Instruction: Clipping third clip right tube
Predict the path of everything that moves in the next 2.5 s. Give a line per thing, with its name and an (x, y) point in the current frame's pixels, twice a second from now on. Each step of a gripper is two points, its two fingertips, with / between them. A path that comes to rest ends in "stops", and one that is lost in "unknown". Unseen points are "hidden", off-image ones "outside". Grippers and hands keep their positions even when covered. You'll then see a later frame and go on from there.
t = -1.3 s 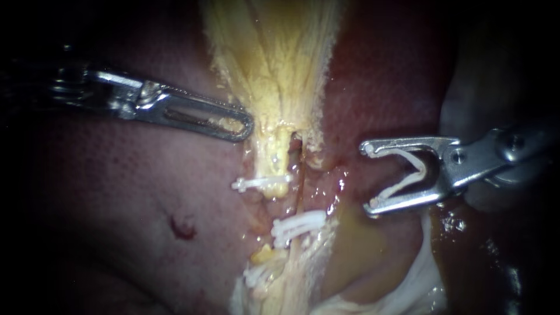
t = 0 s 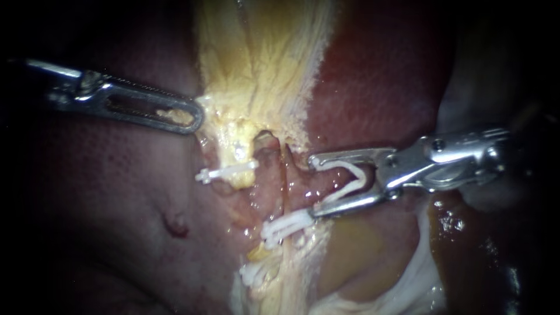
white surgical clip: (339, 187) (317, 185) (299, 183) (298, 185) (296, 187) (295, 189)
right gripper: (311, 161)/(312, 214) (289, 162)/(291, 210) (271, 163)/(274, 206) (268, 165)/(272, 209) (264, 167)/(271, 211) (262, 169)/(270, 214)

